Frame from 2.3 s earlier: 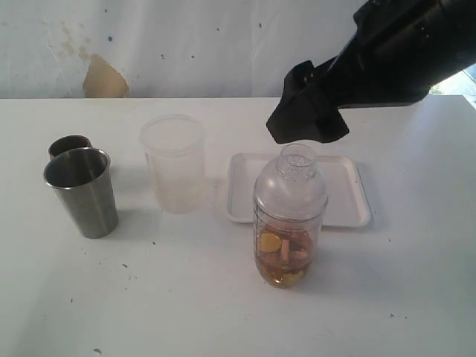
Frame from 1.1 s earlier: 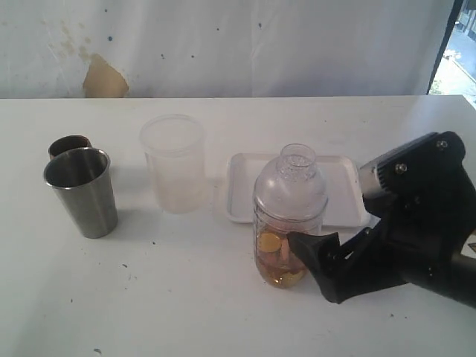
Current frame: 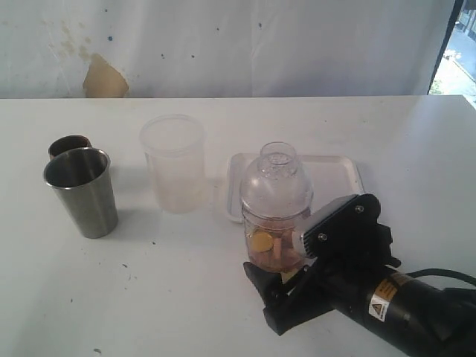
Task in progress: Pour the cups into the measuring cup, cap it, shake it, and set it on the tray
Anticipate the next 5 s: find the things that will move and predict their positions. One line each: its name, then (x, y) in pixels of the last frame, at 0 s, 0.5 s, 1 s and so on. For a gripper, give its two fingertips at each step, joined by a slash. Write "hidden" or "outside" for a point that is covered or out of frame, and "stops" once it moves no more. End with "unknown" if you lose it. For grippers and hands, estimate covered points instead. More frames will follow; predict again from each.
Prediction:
clear plastic shaker: (277, 214) (277, 214) (279, 213) (280, 212) (280, 211) (281, 209) (276, 173) (281, 123) (311, 88) (343, 79) (353, 79)
robot's right gripper: (247, 271)/(310, 227) (247, 259)/(310, 222) (239, 242)/(303, 209) (241, 238)/(305, 211) (235, 231)/(299, 205) (243, 228)/(296, 207) (241, 214)/(296, 193) (245, 130)/(307, 107) (278, 105)/(337, 94) (286, 104)/(346, 95) (293, 108)/(352, 98)

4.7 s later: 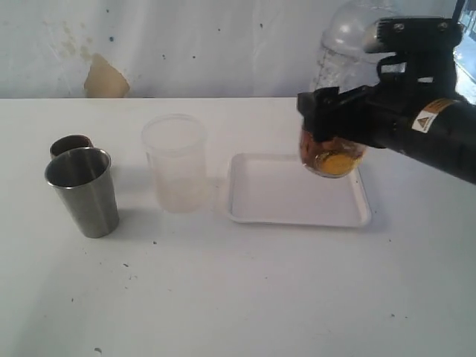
clear plastic shaker: (350, 78) (355, 79) (326, 82) (323, 65) (269, 68) (247, 69) (232, 69) (236, 70) (238, 74) (238, 70) (238, 64)
robot's right gripper: (293, 102)/(353, 97) (299, 102)/(358, 98) (285, 103)/(343, 92) (286, 90)/(341, 76) (241, 99)/(283, 69) (228, 108)/(257, 63) (230, 97)/(247, 45) (235, 96)/(241, 44) (241, 95)/(242, 43) (244, 89)/(241, 39) (247, 82)/(238, 33)

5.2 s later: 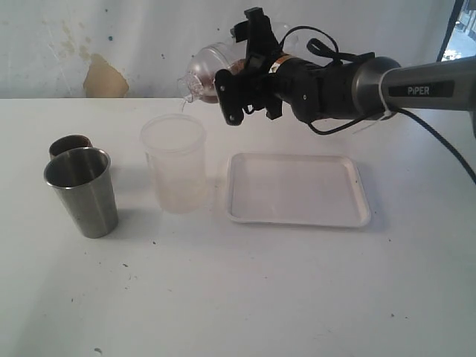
clear plastic shaker: (238, 62) (235, 59) (235, 58) (235, 56) (235, 55) (235, 53) (234, 51) (234, 50) (235, 49) stops
robot's right gripper: (248, 79)/(237, 30) (246, 74)/(234, 26) (246, 73)/(234, 25) (247, 71)/(233, 24) (248, 70)/(232, 23) (248, 67)/(231, 20) (245, 64)/(227, 18) (245, 64)/(227, 17) (246, 62)/(227, 17) (246, 59)/(226, 14) (247, 55)/(226, 10)

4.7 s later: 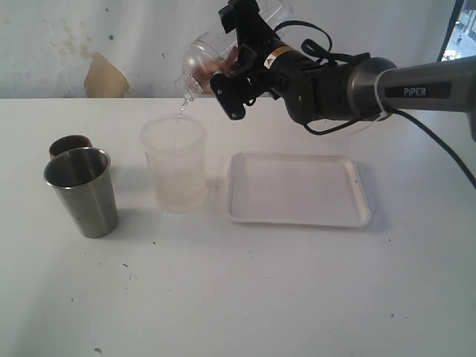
clear plastic shaker: (235, 46) (235, 45) (235, 44) (235, 44) (234, 43) (231, 39) (225, 35) stops
robot's right gripper: (246, 57)/(226, 12) (247, 54)/(226, 9) (247, 54)/(226, 9) (247, 53)/(226, 9) (248, 53)/(226, 9) (246, 44)/outside (238, 33)/outside (236, 33)/outside stops

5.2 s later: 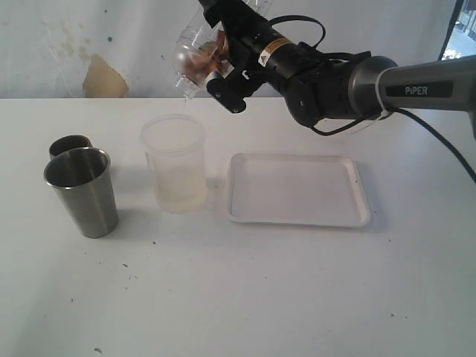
clear plastic shaker: (222, 35) (222, 35) (222, 35) (222, 35) (222, 35) (222, 35) (244, 25) (285, 22) (285, 88) (277, 127) (270, 120)
robot's right gripper: (235, 33)/outside (235, 33)/outside (235, 33)/outside (235, 33)/outside (235, 33)/outside (235, 33)/outside (254, 41)/outside (257, 28)/(306, 27) (256, 114)/(300, 102) (252, 144)/(293, 128) (241, 138)/(282, 124)

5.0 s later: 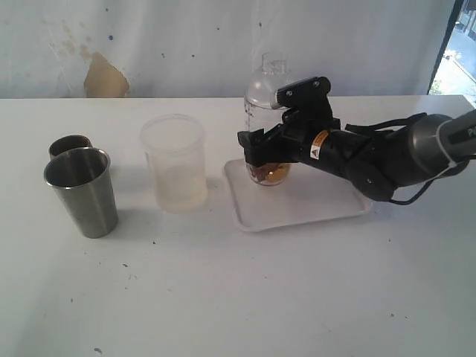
clear plastic shaker: (270, 120) (274, 139) stops
robot's right gripper: (241, 138)/(282, 124) (246, 156)/(287, 141) (244, 159)/(286, 143) (246, 165)/(295, 146) (257, 150)/(311, 133) (298, 92)/(363, 78) outside outside outside outside outside

